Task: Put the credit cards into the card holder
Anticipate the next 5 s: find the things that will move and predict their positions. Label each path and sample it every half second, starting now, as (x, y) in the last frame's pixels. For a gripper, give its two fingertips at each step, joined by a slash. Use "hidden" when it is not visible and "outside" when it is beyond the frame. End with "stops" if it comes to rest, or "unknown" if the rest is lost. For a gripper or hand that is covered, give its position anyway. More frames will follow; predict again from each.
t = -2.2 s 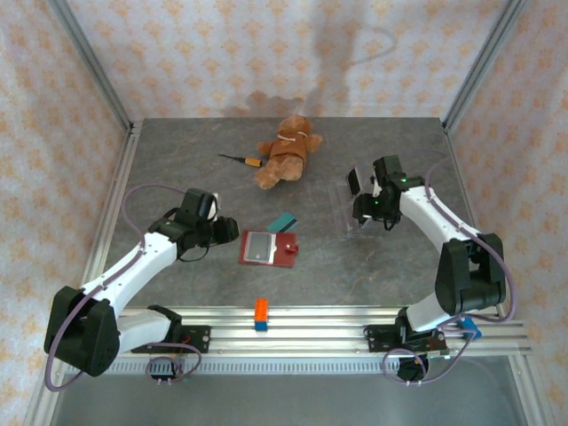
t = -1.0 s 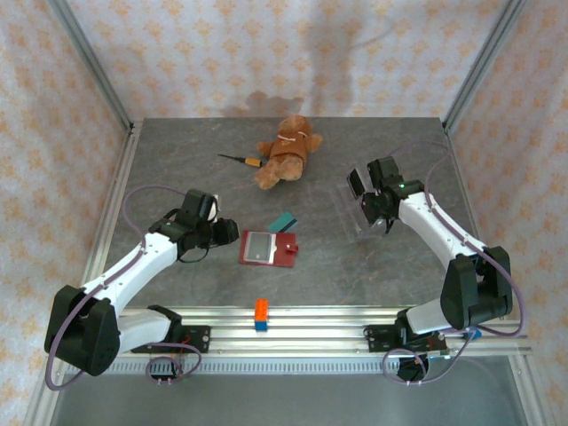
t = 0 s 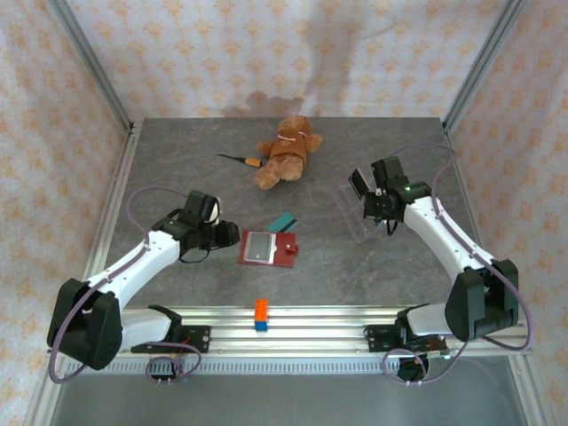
black credit card: (373, 206) (356, 199) (326, 190) (292, 185) (290, 180) (280, 188) (277, 204) (283, 223) (283, 223) (283, 245) (277, 246)
robot's left gripper: (226, 238)/(237, 236) (240, 234)/(250, 230) (275, 210)/(280, 206) (284, 194)/(287, 189) (276, 189)/(278, 185) (277, 187)/(277, 186) (274, 197)/(274, 197) (282, 220)/(282, 220) (275, 219)/(281, 218) (240, 236)/(251, 234) (240, 251)/(246, 250)
robot's right gripper: (378, 209)/(378, 209) (362, 203)/(362, 203) (336, 192)/(336, 192) (300, 193)/(300, 193) (297, 189)/(297, 189) (286, 198)/(286, 198) (286, 209)/(296, 209) (290, 228)/(296, 227) (290, 228)/(290, 228) (288, 248)/(288, 248) (280, 248)/(280, 248)

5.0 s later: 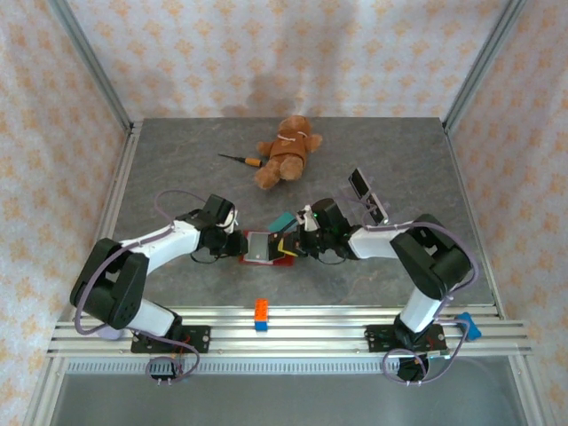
black credit card: (277, 246) (276, 245) (274, 245) (275, 244) (276, 244) (279, 242) (284, 239) stops
red card holder: (268, 248) (268, 248) (268, 248) (269, 247) (271, 246) (276, 245) (281, 244) stops
robot's left gripper: (240, 251)/(246, 250) (241, 252)/(245, 251) (241, 251)/(244, 251) (241, 250)/(244, 250) (241, 251)/(242, 250) (242, 252)/(242, 252) (246, 250)/(247, 250) (257, 244)/(257, 244) (258, 247)/(258, 247) (256, 242)/(256, 242) (254, 242)/(254, 242)
robot's right gripper: (280, 248)/(280, 248) (280, 249)/(280, 249) (277, 248)/(277, 248) (271, 245)/(273, 247) (266, 245)/(272, 248) (273, 245)/(284, 248) (278, 243)/(291, 245) (282, 240)/(296, 240) (285, 238)/(291, 238) (288, 244)/(288, 244) (287, 241)/(295, 242)

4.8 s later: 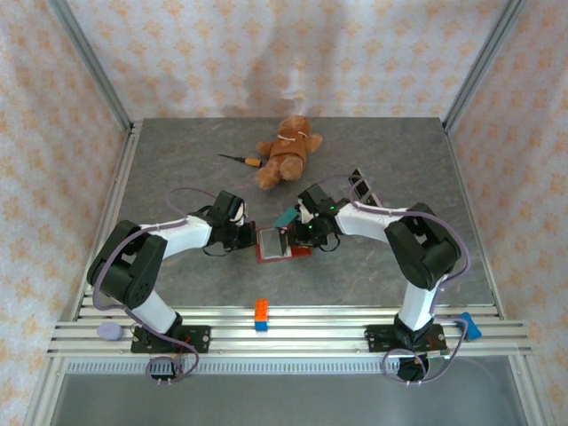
robot's right gripper: (290, 244)/(297, 244) (284, 236)/(292, 238) (283, 235)/(288, 238) (285, 235)/(285, 235) (293, 236)/(294, 236) stops

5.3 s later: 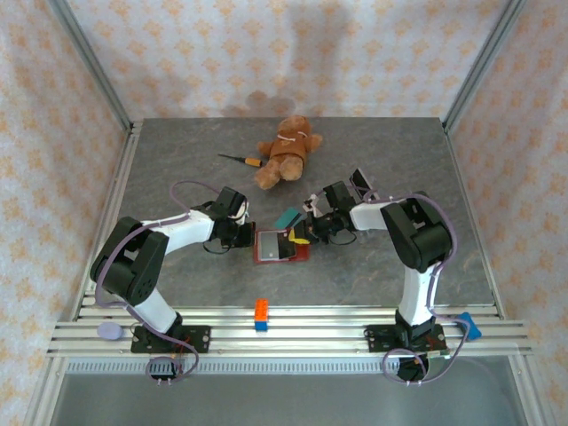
black credit card: (286, 245) (284, 244) (282, 244) (279, 244) (277, 245) (276, 246) (284, 248) (296, 249) stops
red card holder: (281, 246) (281, 246) (281, 246) (281, 246) (281, 246) (281, 246) (289, 248) (300, 249) stops
robot's left gripper: (252, 241)/(252, 241) (252, 241)/(252, 241) (252, 241)/(252, 241) (252, 241)/(252, 241) (252, 241)/(252, 241) (252, 241)/(252, 241) (252, 241)/(252, 241) (256, 240)/(256, 240) (272, 245)/(272, 245) (276, 250)/(279, 250) (279, 253)/(280, 253)
robot's right gripper: (291, 239)/(291, 239) (288, 237)/(288, 237) (286, 237)/(287, 238) (283, 238)/(285, 239) (278, 238)/(279, 239) (276, 237)/(279, 239) (281, 240)/(288, 242) (292, 240)/(301, 242) (300, 245)/(310, 247) (303, 247)/(310, 248) (305, 251)/(307, 251)

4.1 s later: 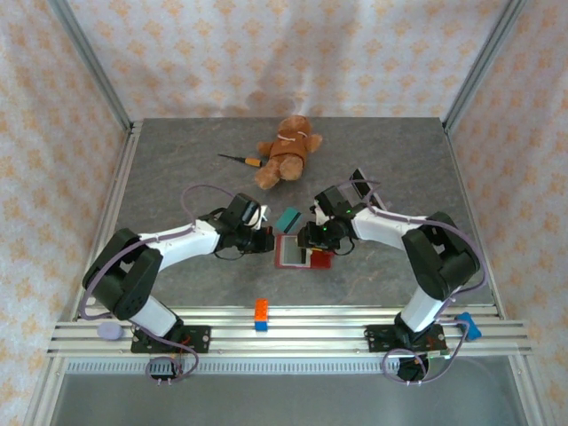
robot's right gripper: (300, 245)/(310, 246) (304, 248)/(310, 249) (305, 251)/(305, 251) (294, 250)/(298, 251) (301, 249)/(308, 250) (301, 252)/(308, 253) (304, 253)/(305, 253) (301, 253)/(301, 253) (300, 252)/(307, 252) (322, 249)/(336, 249) (318, 253)/(329, 252)

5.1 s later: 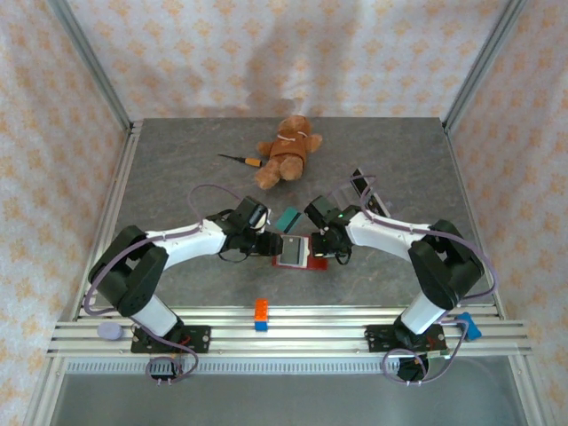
red card holder: (300, 251) (297, 250) (295, 248) (276, 249) (267, 248) (259, 247) stops
robot's left gripper: (267, 249)/(280, 249) (271, 252)/(283, 251) (272, 246)/(279, 246) (269, 244)/(276, 244) (255, 241)/(266, 241) (238, 249)/(250, 247) (243, 248)/(249, 247) (243, 250)/(248, 249) (249, 249)/(256, 247) (254, 252)/(266, 250) (259, 249)/(268, 247)
robot's right gripper: (319, 253)/(331, 252) (319, 255)/(330, 255) (312, 255)/(318, 255) (279, 255)/(286, 255) (279, 256)/(290, 254) (274, 253)/(290, 248) (273, 253)/(288, 245) (277, 246)/(281, 244) (277, 249)/(278, 248) (274, 254)/(274, 254) (272, 264)/(275, 261)

